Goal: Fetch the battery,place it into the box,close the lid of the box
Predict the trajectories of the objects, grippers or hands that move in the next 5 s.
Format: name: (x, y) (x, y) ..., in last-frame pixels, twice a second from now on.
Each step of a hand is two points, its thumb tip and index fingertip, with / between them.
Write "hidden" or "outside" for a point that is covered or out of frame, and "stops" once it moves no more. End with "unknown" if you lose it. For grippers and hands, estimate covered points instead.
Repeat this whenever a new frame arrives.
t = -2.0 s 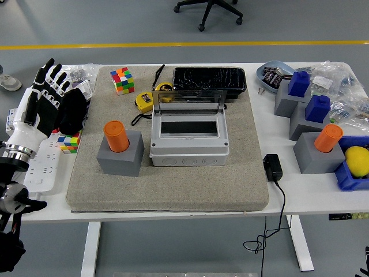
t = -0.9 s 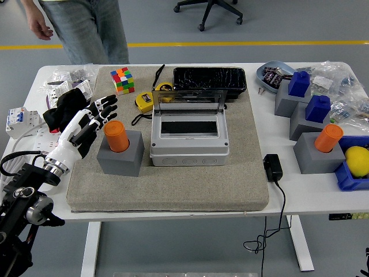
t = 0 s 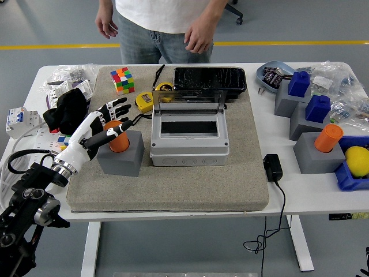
orange cylindrical battery: (116, 136) (116, 136) (116, 136) (116, 136) (115, 138) (113, 139) (109, 139) (105, 134) (105, 106) (128, 81) (152, 101)
gray block with round socket: (121, 154) (121, 154) (121, 154) (121, 154) (120, 155) (119, 157) (116, 159) (112, 159) stops
left robot hand: (132, 122)/(126, 99) (138, 136)/(125, 98) (140, 139)/(129, 105) (141, 140)/(132, 112) (142, 139)/(130, 119) (142, 139)/(125, 124) (139, 132)/(119, 123) (137, 123)/(115, 117) (141, 103)/(116, 86) (165, 97)/(147, 67) (184, 120)/(172, 91)
human hand on the left: (113, 33)/(115, 36) (142, 26)/(142, 31) (140, 30)/(140, 35) (139, 31)/(139, 37) (139, 30)/(139, 35) (139, 26)/(139, 32) (137, 26)/(138, 31) stops
human hand on the right: (185, 42)/(187, 50) outside outside outside outside (187, 12)/(182, 18) (183, 36)/(179, 44) (186, 65)/(189, 81) (198, 67)/(196, 94) (173, 91)/(182, 107) (177, 90)/(182, 107)

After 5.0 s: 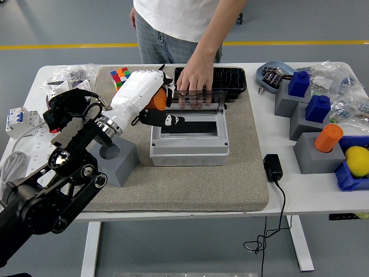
orange cylindrical battery: (152, 101) (160, 115) (173, 122) (184, 124) (180, 123) (176, 119) (183, 112) (187, 118) (188, 124) (190, 127) hidden
left robot hand: (184, 120)/(172, 91) (194, 133)/(181, 104) (211, 138)/(195, 111) (223, 140)/(207, 113) (218, 134)/(201, 113) (212, 132)/(195, 109) (223, 122)/(205, 99) (228, 128)/(209, 106) (229, 134)/(217, 111) (237, 133)/(234, 107) (261, 126)/(265, 104)
human hand on the right: (177, 90)/(182, 107) (178, 85)/(183, 106) (178, 84)/(183, 106) (178, 83)/(183, 105) (179, 83)/(183, 105) stops

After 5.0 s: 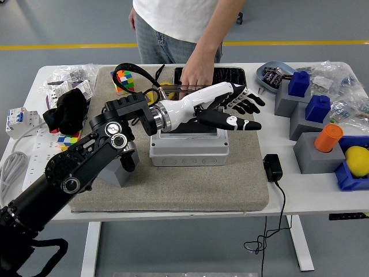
gray box with transparent hinged lid: (189, 126) (189, 126) (189, 126) (189, 126) (189, 129) (190, 136) stops
left robot hand: (261, 126)/(265, 104) (168, 0)/(180, 0) (197, 43)/(192, 36) (197, 95)/(183, 77) (200, 101)/(182, 79) (209, 113)/(191, 96) (218, 134)/(199, 123) (219, 122)/(201, 111) (129, 20)/(145, 18) (13, 0)/(32, 0) outside
human hand on the right: (182, 82)/(182, 106) (182, 82)/(182, 107) (182, 82)/(182, 107) (182, 83)/(183, 107) (183, 84)/(185, 105) (183, 85)/(182, 105) (182, 84)/(182, 104) (183, 85)/(182, 109) (113, 55)/(114, 64) outside outside

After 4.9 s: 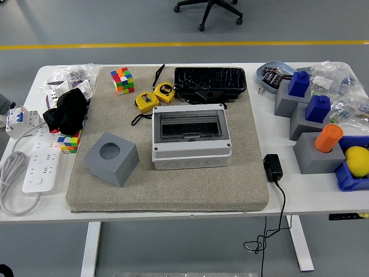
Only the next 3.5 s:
left robot hand: outside outside outside outside outside (5, 55)/(0, 50) (11, 59)/(6, 52) (16, 61)/(10, 54)

